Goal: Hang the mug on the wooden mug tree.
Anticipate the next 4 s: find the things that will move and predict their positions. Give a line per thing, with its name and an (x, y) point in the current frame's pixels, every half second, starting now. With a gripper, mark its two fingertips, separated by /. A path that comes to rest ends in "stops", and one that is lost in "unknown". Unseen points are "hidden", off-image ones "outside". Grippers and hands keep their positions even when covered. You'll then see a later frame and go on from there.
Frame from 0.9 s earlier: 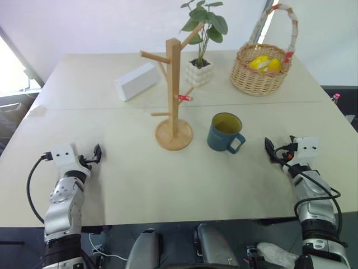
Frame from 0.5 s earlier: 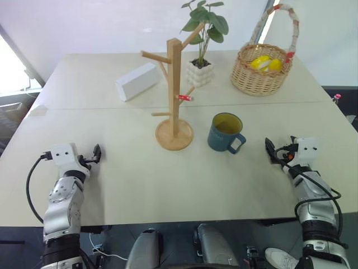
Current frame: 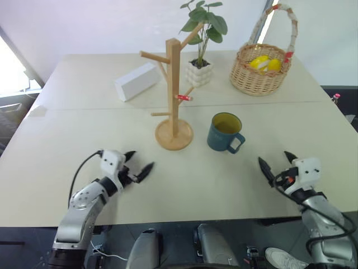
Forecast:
blue mug with yellow-green interior: (226, 132) (226, 132) (228, 133) (224, 141) (196, 155) (186, 127) (181, 116) (181, 118) (185, 118)
left gripper: (154, 162)/(136, 151) (191, 182)/(180, 158) (192, 180)/(180, 156) (189, 178)/(176, 155) (174, 167)/(159, 148) (156, 153)/(140, 135) (156, 150)/(141, 131) (156, 145)/(141, 125) (157, 143)/(141, 123)
right gripper: (258, 156)/(284, 151) (229, 149)/(254, 143) (237, 146)/(259, 141) (237, 141)/(242, 138) (208, 136)/(210, 131) (195, 106)/(198, 100) (191, 95)/(194, 90) (188, 101)/(193, 87) (191, 98)/(198, 81)

